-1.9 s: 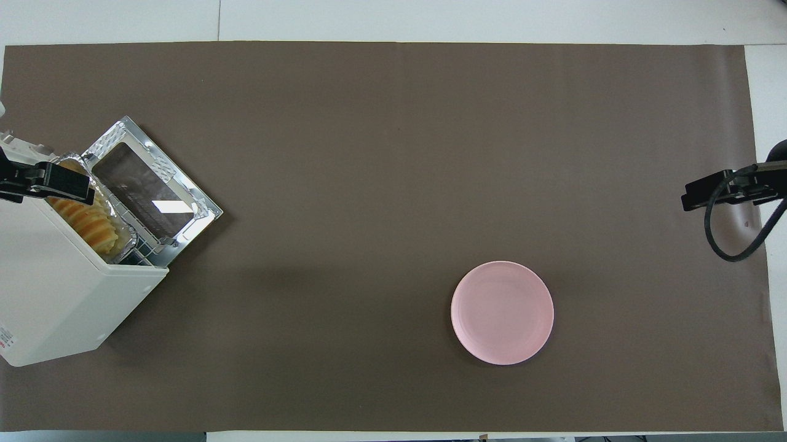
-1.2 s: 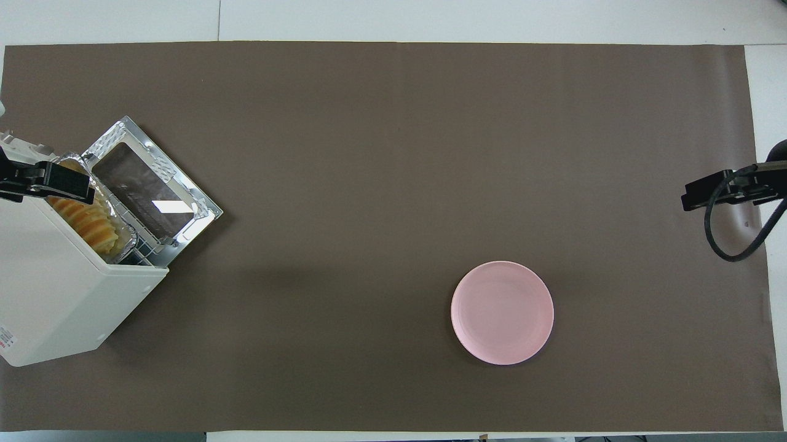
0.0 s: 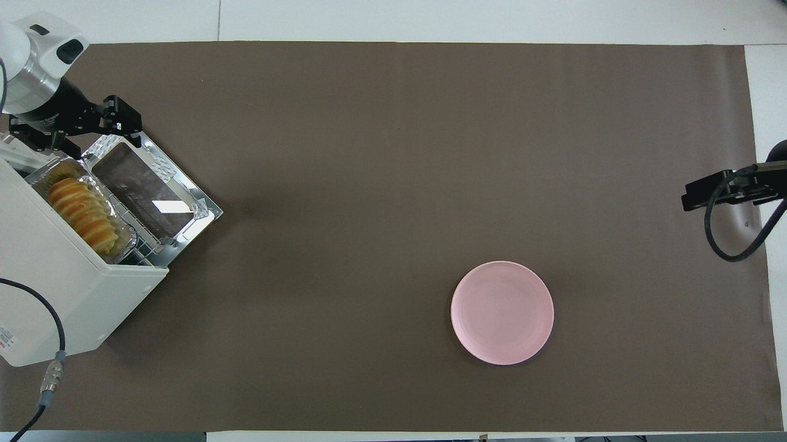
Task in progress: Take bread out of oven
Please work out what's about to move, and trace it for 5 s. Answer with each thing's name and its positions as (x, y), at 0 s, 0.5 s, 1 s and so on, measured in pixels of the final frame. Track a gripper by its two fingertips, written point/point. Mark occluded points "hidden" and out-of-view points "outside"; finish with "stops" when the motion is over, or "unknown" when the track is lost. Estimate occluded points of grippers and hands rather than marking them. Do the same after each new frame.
foil tray: (81, 212) (81, 212) (81, 212) (87, 211) (105, 206) (187, 183) (304, 206) (354, 224) stops
golden ridged bread: (82, 215) (82, 215) (82, 215) (89, 213) (109, 202) (192, 174) hidden hidden (362, 220) stops
robot's left gripper: (138, 140)/(84, 154) (120, 150)/(69, 169) (144, 166)/(97, 185) (136, 180)/(111, 191) (132, 176)/(131, 176) (240, 145)/(239, 145) (392, 203)/(391, 203) (395, 203)/(377, 204) (320, 155)/(270, 164) (130, 164)/(69, 178) (102, 195)/(42, 206)
robot's right gripper: (754, 196)/(688, 202) (754, 196)/(688, 202) (754, 199)/(688, 205) (754, 200)/(688, 206) (755, 200)/(689, 206) (756, 204)/(690, 210) (759, 204)/(693, 209) (758, 204)/(692, 210) (680, 203)/(618, 209) (534, 201)/(481, 207) (440, 210)/(395, 215)

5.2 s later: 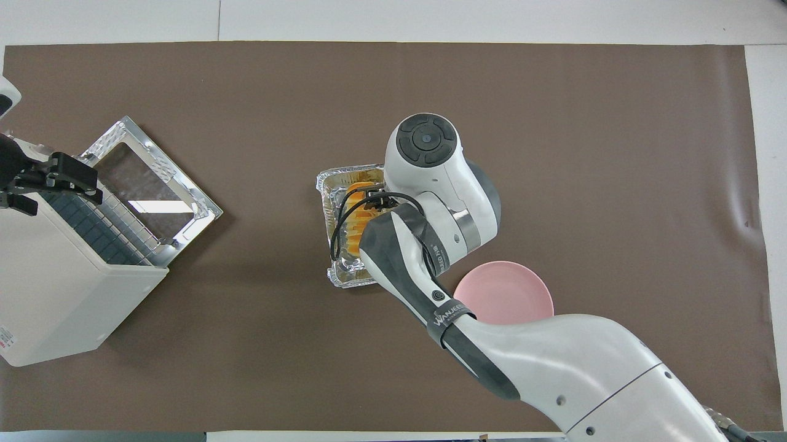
foil tray: (359, 226) (361, 226) (366, 225) (371, 220) (449, 175) (486, 170) (498, 178) stops
golden ridged bread: (362, 220) (363, 219) (369, 219) (376, 214) (453, 171) (491, 166) (498, 173) stops
robot's left gripper: (101, 199)/(40, 209) (93, 208)/(32, 219) (96, 215)/(35, 225) stops
robot's right gripper: (428, 202)/(384, 206) (417, 205)/(384, 210) (401, 207)/(400, 208) (412, 196)/(411, 197) (495, 153)/(495, 153) (529, 160)/(528, 160) (535, 166)/(523, 166) (553, 163)/(509, 165) (534, 168)/(490, 170) (523, 172)/(481, 175) (509, 174)/(491, 176)

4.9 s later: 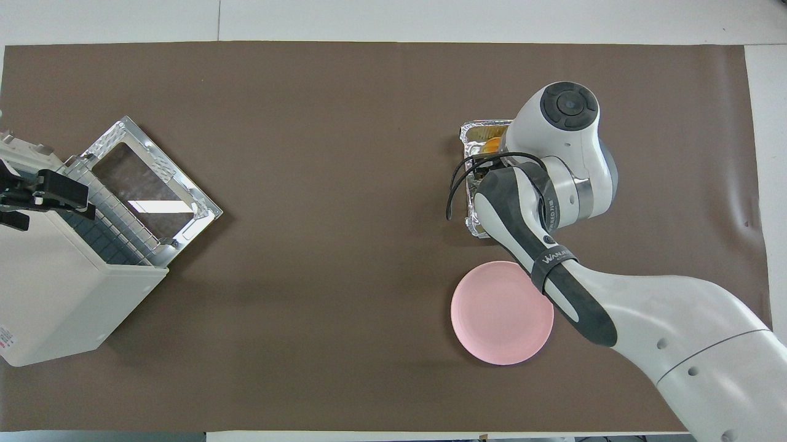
golden ridged bread: (498, 173) (499, 173) (508, 172) (522, 193) (477, 275) (485, 304) (490, 312) stops
robot's right gripper: (512, 174)/(488, 176) (504, 172)/(499, 173) (514, 174)/(509, 174) (524, 210)/(518, 211) (480, 287)/(475, 287) (493, 310)/(488, 310) (499, 310)/(483, 312) (514, 289)/(466, 292) (612, 221)/(559, 229) (733, 226)/(665, 237) (771, 229)/(701, 235)

